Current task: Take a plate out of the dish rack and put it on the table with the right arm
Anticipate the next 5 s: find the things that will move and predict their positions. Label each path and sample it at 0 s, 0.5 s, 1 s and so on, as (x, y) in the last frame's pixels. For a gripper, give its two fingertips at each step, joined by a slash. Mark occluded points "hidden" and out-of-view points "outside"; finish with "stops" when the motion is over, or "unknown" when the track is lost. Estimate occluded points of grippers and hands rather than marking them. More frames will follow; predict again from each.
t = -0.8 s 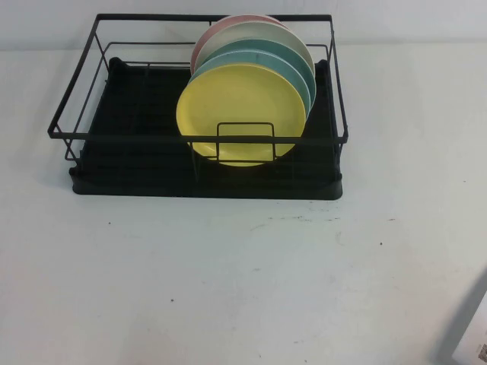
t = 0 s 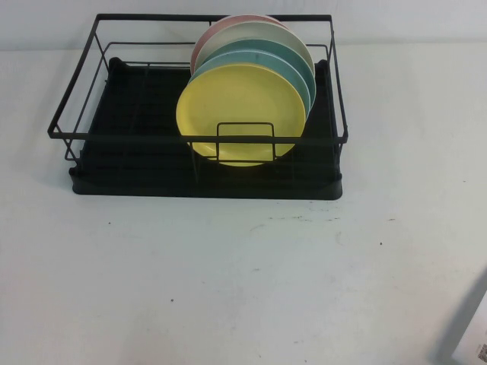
yellow plate: (240, 115) (240, 115) (240, 115) (240, 115) (240, 115) (241, 114) (241, 114) (242, 114) (244, 90) (247, 49) (250, 8)
black robot gripper: outside outside outside outside (438, 121)/(438, 136) (353, 115)/(359, 129) (283, 106)/(304, 126) (268, 95)/(292, 118) (276, 70)/(295, 90) (298, 38)/(310, 50) (319, 6)/(326, 10)

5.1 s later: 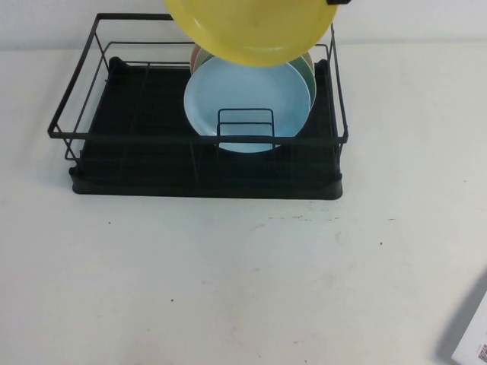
yellow plate: (250, 0) (252, 155) (252, 250) (249, 252) stops
black robot gripper: (323, 0)/(329, 2) (307, 135)/(310, 152) (296, 217)/(297, 243) (291, 223)/(295, 247) (315, 240)/(321, 262) (384, 276)/(390, 295) (452, 311)/(458, 329) outside outside outside outside

